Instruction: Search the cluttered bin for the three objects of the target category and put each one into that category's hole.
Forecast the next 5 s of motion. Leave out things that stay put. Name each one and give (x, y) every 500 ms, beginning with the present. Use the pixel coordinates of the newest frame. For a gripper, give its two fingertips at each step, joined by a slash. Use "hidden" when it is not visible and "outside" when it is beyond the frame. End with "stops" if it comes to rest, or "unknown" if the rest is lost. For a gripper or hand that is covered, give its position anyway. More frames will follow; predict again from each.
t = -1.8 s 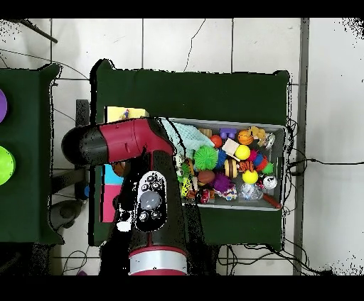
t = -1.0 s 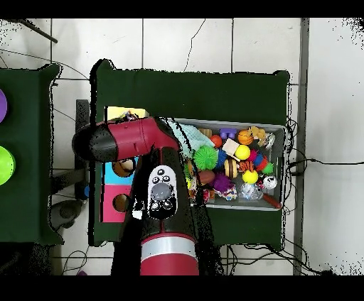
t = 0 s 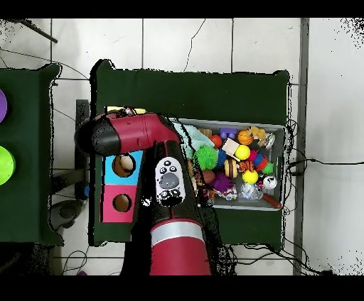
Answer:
gripper: (124, 114)/(124, 114) (119, 115)/(119, 115) (115, 112)/(115, 112) (117, 116)/(117, 116) (121, 129)/(121, 129) (122, 130)/(122, 130) (122, 131)/(122, 131) (123, 131)/(123, 131) (122, 127)/(122, 127) (124, 125)/(124, 125) (126, 122)/(126, 122)

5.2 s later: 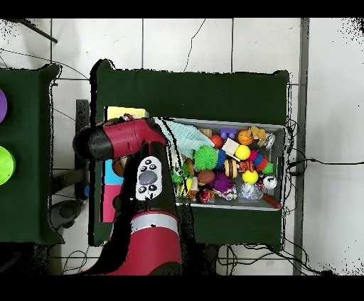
gripper: (126, 121)/(126, 121) (127, 120)/(127, 120) (127, 123)/(127, 123) (126, 121)/(126, 121) (123, 116)/(123, 116) (125, 122)/(125, 122) (131, 128)/(131, 128) (135, 132)/(135, 132) (140, 134)/(140, 134) stops

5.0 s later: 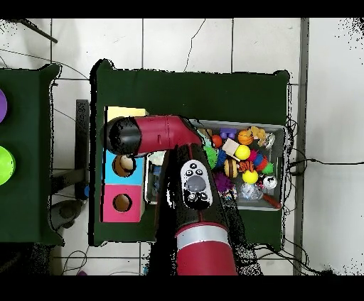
gripper: (140, 133)/(140, 133) (133, 128)/(133, 128) (126, 125)/(126, 125) (125, 126)/(125, 126) (127, 129)/(127, 129) (129, 131)/(129, 131) (129, 130)/(129, 130) (123, 120)/(123, 120) (117, 111)/(117, 111) (120, 114)/(120, 114) (123, 121)/(123, 121)

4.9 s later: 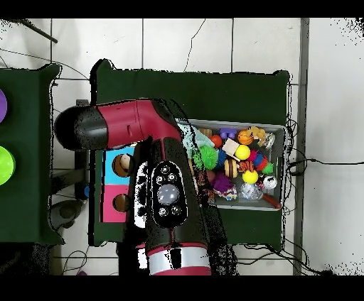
gripper: (123, 120)/(123, 120) (127, 127)/(127, 127) (130, 132)/(130, 132) (131, 124)/(131, 124) (132, 124)/(132, 124) (130, 127)/(130, 127) (127, 128)/(127, 128) (141, 122)/(141, 122) (185, 117)/(185, 117) (222, 118)/(222, 118) (226, 131)/(226, 131)

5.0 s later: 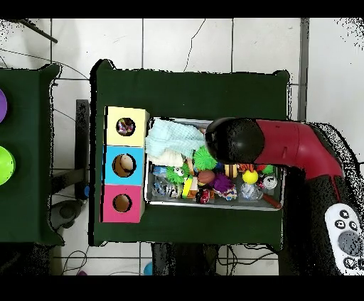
gripper: (226, 131)/(226, 131) (223, 136)/(223, 136) (226, 141)/(226, 141) (228, 149)/(228, 149) (226, 162)/(226, 162) (228, 166)/(228, 166) (233, 166)/(233, 166) (233, 167)/(233, 167) (230, 171)/(230, 171) (234, 173)/(234, 173) (243, 174)/(243, 174)

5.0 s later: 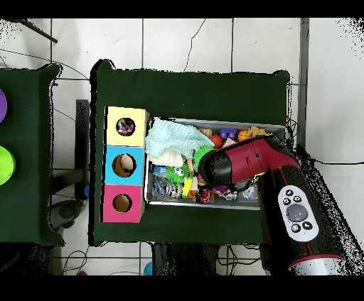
gripper: (243, 174)/(243, 174) (249, 176)/(249, 176) (252, 181)/(252, 181) (245, 183)/(245, 183) (239, 183)/(239, 183) (231, 185)/(239, 177) (231, 184)/(239, 176) (231, 180)/(238, 172) (230, 180)/(237, 172) (224, 180)/(231, 171) (225, 187)/(231, 178)

